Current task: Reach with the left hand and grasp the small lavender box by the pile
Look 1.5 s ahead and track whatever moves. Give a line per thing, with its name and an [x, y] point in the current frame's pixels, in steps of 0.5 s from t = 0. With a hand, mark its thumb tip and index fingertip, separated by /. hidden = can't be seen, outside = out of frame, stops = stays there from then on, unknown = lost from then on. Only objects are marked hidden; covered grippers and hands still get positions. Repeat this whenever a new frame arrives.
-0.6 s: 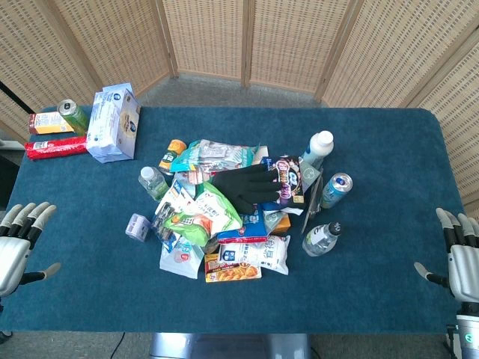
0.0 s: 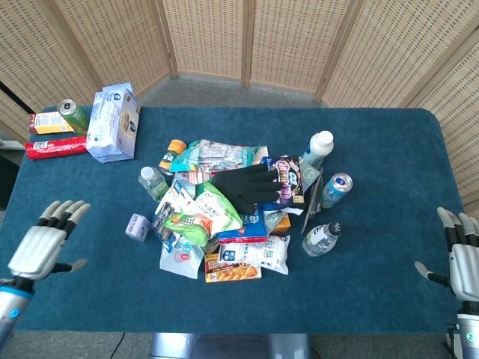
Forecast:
left robot hand: [86, 261]/[90, 206] [131, 252]/[144, 202] [142, 248]/[154, 207] [149, 242]/[152, 219]

